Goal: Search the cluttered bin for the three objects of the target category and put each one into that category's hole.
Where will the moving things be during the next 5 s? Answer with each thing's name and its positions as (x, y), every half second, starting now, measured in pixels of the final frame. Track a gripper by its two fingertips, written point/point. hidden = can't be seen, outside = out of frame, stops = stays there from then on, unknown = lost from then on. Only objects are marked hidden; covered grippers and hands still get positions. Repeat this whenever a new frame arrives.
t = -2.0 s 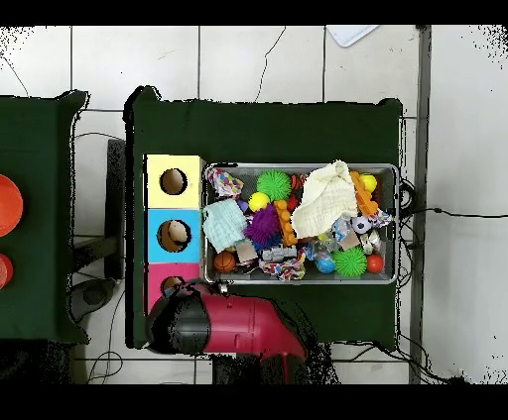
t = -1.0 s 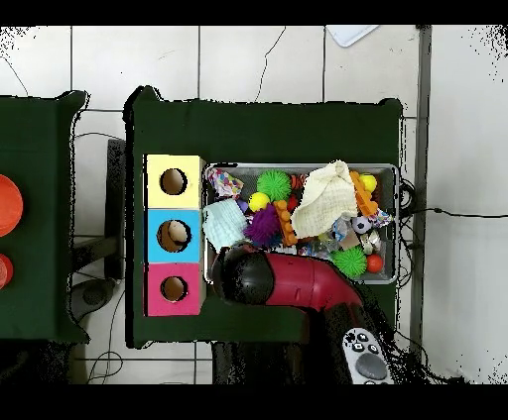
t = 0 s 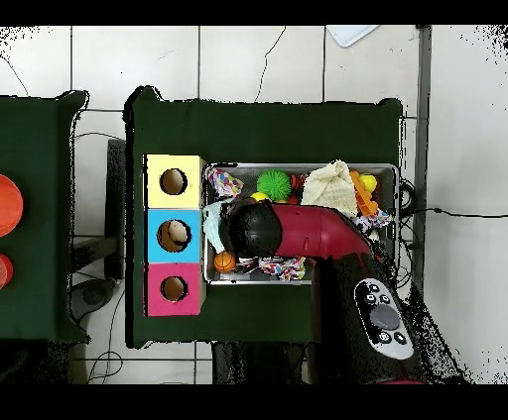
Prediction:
gripper: (240, 205)/(257, 203) (252, 198)/(269, 195) (279, 198)/(296, 196) (290, 195)/(306, 192) (287, 192)/(303, 189) (293, 210)/(309, 206) (295, 242)/(311, 239) (287, 269)/(302, 264) (281, 280)/(296, 274) (277, 281)/(291, 275) (278, 289)/(291, 282)

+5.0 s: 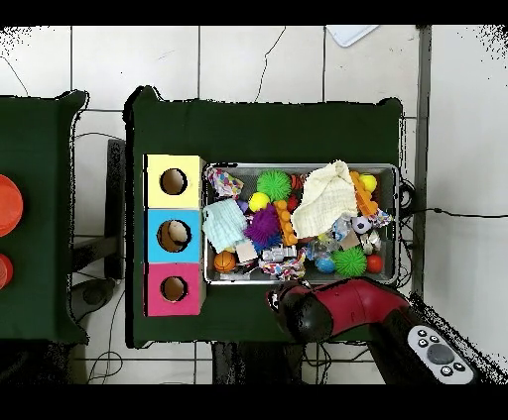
gripper: (278, 289)/(291, 282) (278, 289)/(291, 282) (291, 282)/(291, 282) (291, 282)/(291, 282) (291, 280)/(291, 280) (293, 273)/(293, 273) (294, 268)/(294, 268) (289, 264)/(296, 262) (284, 264)/(299, 259) stops

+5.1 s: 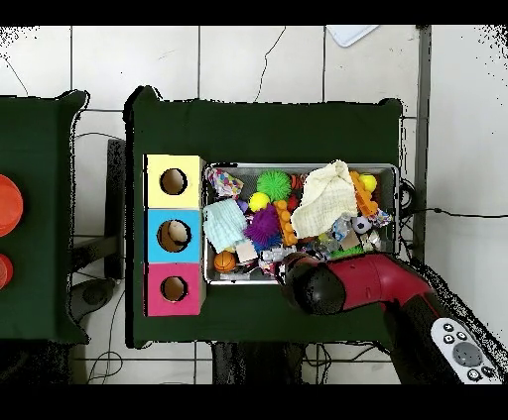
gripper: (285, 261)/(300, 255) (288, 257)/(297, 252) (295, 254)/(295, 254) (298, 256)/(298, 256) (297, 257)/(311, 251) (297, 257)/(311, 251) (285, 262)/(299, 256) (278, 274)/(291, 267) (287, 276)/(287, 276) stops

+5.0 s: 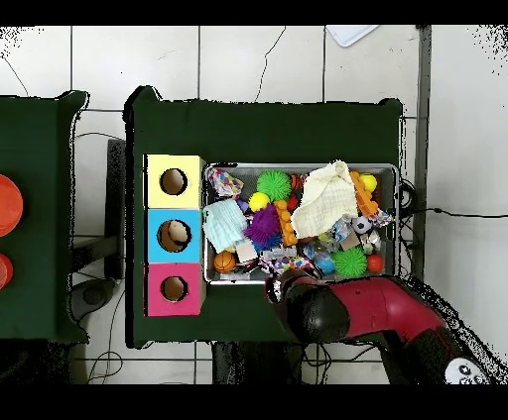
multicolored patterned cloth: (287, 265) (260, 258) (209, 255) hidden hidden hidden (172, 200) (174, 201) (172, 200) (172, 195) (173, 187)
gripper: (281, 270)/(281, 270) (248, 263)/(248, 263) (186, 264)/(186, 264) (150, 246)/(150, 246) (162, 216)/(162, 216) (182, 199)/(182, 199) (187, 205)/(187, 205) (179, 209)/(179, 209) (174, 209)/(174, 209) (177, 197)/(177, 197) (180, 185)/(180, 185)

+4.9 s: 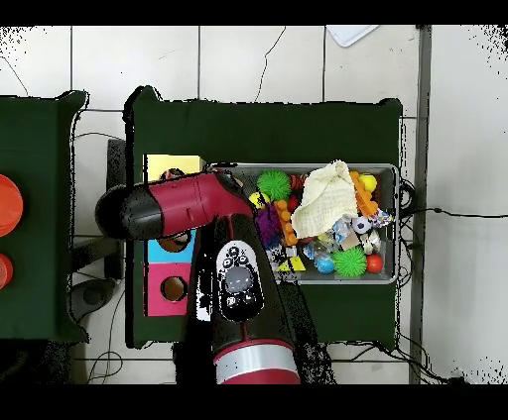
multicolored patterned cloth: (173, 188) hidden hidden hidden hidden hidden (186, 174) stops
gripper: (179, 187)/(179, 187) (182, 180)/(182, 180) (182, 178)/(182, 178) (170, 181)/(186, 177) (166, 181)/(182, 177) (172, 183)/(188, 180) (193, 184)/(197, 183) (207, 195)/(207, 195) (205, 198)/(205, 198) (201, 197)/(201, 197) (223, 194)/(223, 194)

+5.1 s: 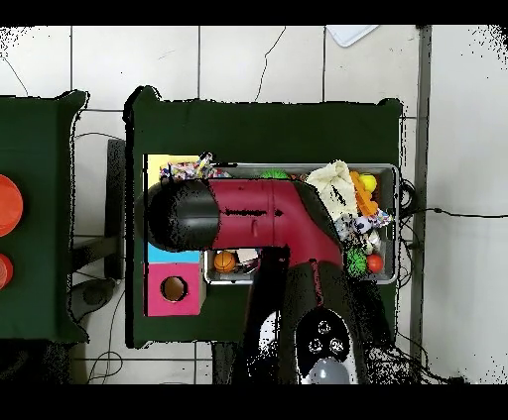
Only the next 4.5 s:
gripper: (225, 192)/(225, 192) (239, 164)/(239, 164) (229, 145)/(229, 145) (218, 136)/(218, 136) (213, 128)/(213, 128) (210, 122)/(210, 122) (211, 123)/(211, 123) (212, 126)/(212, 126) (212, 128)/(212, 128) (213, 137)/(213, 137)

